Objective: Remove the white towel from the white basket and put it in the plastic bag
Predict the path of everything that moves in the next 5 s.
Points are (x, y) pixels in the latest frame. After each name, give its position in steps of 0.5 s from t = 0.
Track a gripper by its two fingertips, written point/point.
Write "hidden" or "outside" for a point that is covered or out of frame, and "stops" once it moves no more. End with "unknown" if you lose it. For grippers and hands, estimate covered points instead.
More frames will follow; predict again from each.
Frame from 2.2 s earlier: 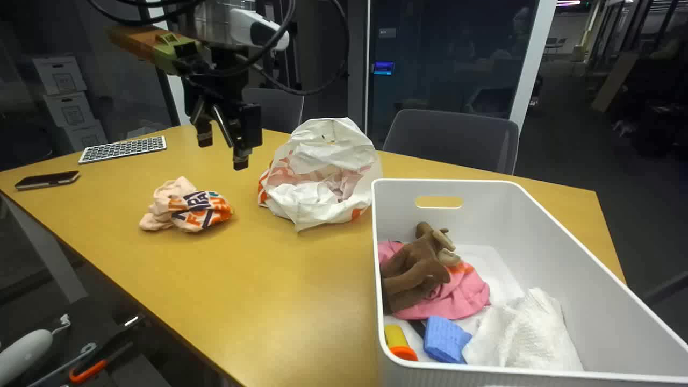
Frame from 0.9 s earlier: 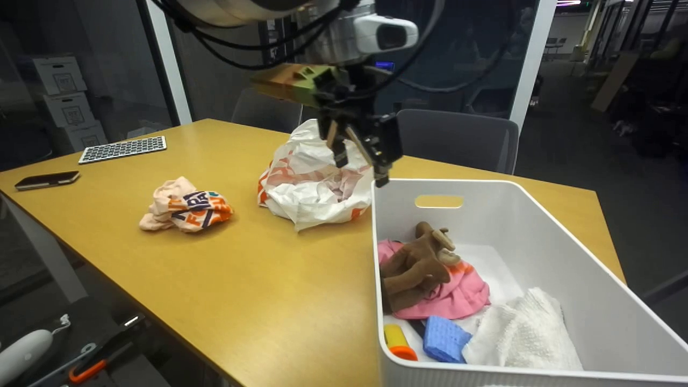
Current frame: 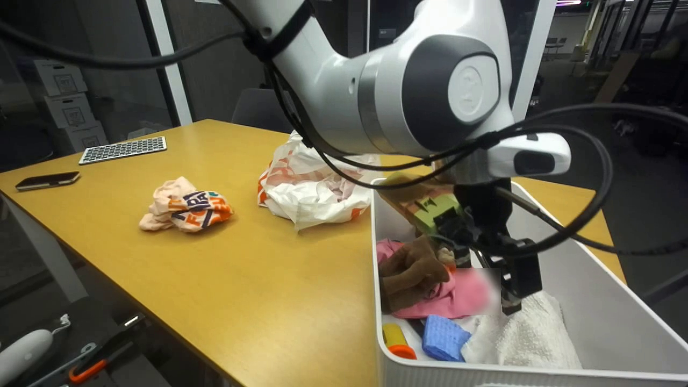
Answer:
white towel: (522, 339) (522, 339) (519, 334) (493, 319) (463, 243) (434, 127) (361, 95) (310, 131) (306, 151) (308, 158) (311, 166)
gripper: (512, 312)/(466, 273) (534, 367)/(488, 317) (514, 334)/(499, 316) (484, 315)/(484, 315) (449, 203)/(449, 203) (438, 72)/(438, 72) (344, 42)/(344, 42) (300, 88)/(300, 88) (296, 115)/(296, 115) (316, 96)/(315, 96) (311, 123)/(310, 124)

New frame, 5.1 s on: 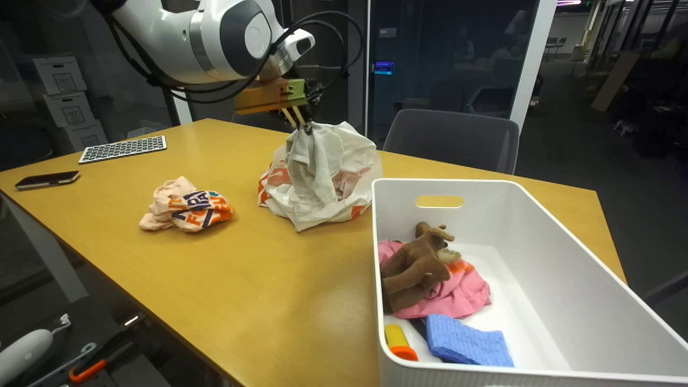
white towel: (312, 168) (311, 174) (310, 180) (310, 185) stops
gripper: (307, 132)/(307, 132) (293, 149)/(292, 149) (316, 162)/(316, 162) (305, 176)/(305, 176) (317, 182)/(307, 182) (341, 173)/(311, 171) (352, 181)/(318, 173) (300, 172)/(265, 164) (294, 171)/(257, 167) (278, 185)/(242, 182) (287, 194)/(251, 200)

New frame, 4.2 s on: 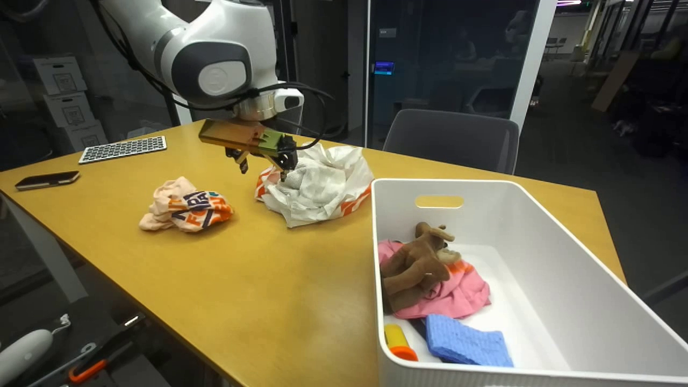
white and orange plastic bag: (316, 186) (316, 186) (316, 186) (316, 186) (316, 186) (319, 184) (321, 182) (337, 177) (337, 194) (322, 201) (322, 200)
gripper: (283, 179)/(247, 172) (281, 191)/(245, 191) (290, 192)/(256, 202) (301, 200)/(268, 212) (301, 207)/(285, 214) (308, 208)/(304, 210) (322, 177)/(318, 179) (350, 125)/(346, 129) (313, 163)/(307, 166) (268, 181)/(262, 182) (284, 150)/(272, 151)

